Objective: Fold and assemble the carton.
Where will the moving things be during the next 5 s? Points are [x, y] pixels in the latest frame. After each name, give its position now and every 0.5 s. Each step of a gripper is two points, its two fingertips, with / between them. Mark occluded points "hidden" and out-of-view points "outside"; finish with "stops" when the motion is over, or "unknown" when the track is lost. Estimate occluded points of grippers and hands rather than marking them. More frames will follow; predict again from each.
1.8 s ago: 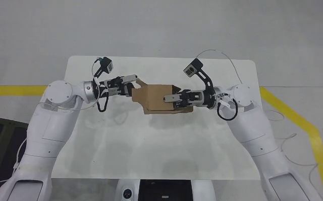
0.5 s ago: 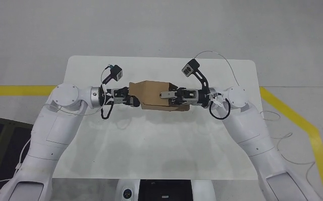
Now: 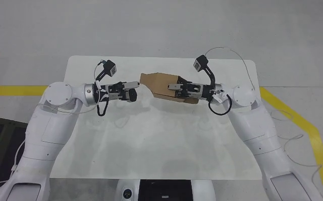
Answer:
brown cardboard carton: [167, 87] [165, 88] [163, 87] [160, 85] [158, 87] [162, 88] [159, 102] [156, 102] [155, 99] [156, 98] [157, 97]
robot's left gripper: [136, 94]/[138, 83] [135, 91]/[139, 78] [136, 94]/[141, 81] [140, 96]/[144, 83] [144, 97]/[146, 84] [141, 94]/[143, 83] [137, 83]/[141, 91] [130, 85]/[137, 113] [134, 85]/[140, 113] [137, 83]/[142, 112] [140, 83]/[144, 109]
robot's right gripper: [168, 86]/[168, 86] [166, 87]/[166, 87] [163, 86]/[163, 87] [160, 84]/[160, 85] [157, 86]/[157, 86] [160, 85]/[160, 85] [157, 102]/[157, 102] [154, 100]/[154, 100] [150, 97]/[150, 98] [156, 85]/[160, 94] [166, 81]/[169, 89]

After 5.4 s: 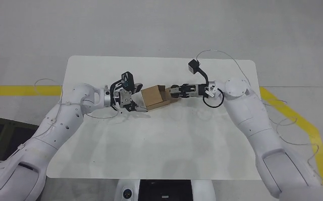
brown cardboard carton: [157, 97] [157, 97] [155, 96] [153, 94] [152, 93] [151, 93] [150, 93] [150, 94] [149, 94] stops
robot's left gripper: [142, 86]/[147, 113] [141, 86]/[149, 110] [144, 85]/[152, 109] [145, 86]/[151, 110] [141, 80]/[149, 103] [139, 79]/[148, 102] [137, 79]/[147, 105] [132, 81]/[140, 108] [132, 82]/[139, 108] [139, 81]/[145, 107] [143, 82]/[148, 108]
robot's right gripper: [169, 91]/[169, 91] [171, 103]/[171, 103] [165, 100]/[165, 100] [158, 100]/[158, 100] [159, 98]/[159, 98] [161, 94]/[161, 95] [160, 94]/[160, 94] [162, 94]/[162, 95] [160, 103]/[160, 103] [154, 101]/[154, 101] [148, 99]/[148, 99]

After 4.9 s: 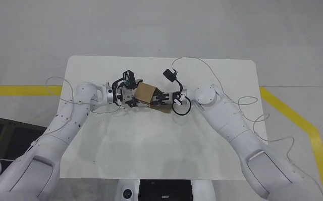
robot's right gripper: [149, 99]/[150, 99] [148, 97]/[148, 97] [163, 94]/[163, 94] [160, 95]/[160, 95] [152, 100]/[152, 101] [145, 101]/[145, 101] [152, 98]/[152, 98] [168, 94]/[171, 95] [169, 103]/[174, 105] [162, 102]/[167, 105] [156, 97]/[160, 100]

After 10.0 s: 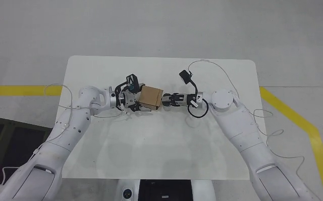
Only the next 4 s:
robot's left gripper: [144, 86]/[150, 112] [145, 86]/[151, 112] [143, 83]/[150, 108] [130, 68]/[141, 93] [102, 49]/[118, 72] [97, 46]/[113, 69] stops
robot's right gripper: [161, 99]/[161, 99] [154, 100]/[154, 100] [161, 96]/[161, 96] [171, 78]/[173, 83] [199, 60]/[208, 60] [217, 58]/[233, 55] stops

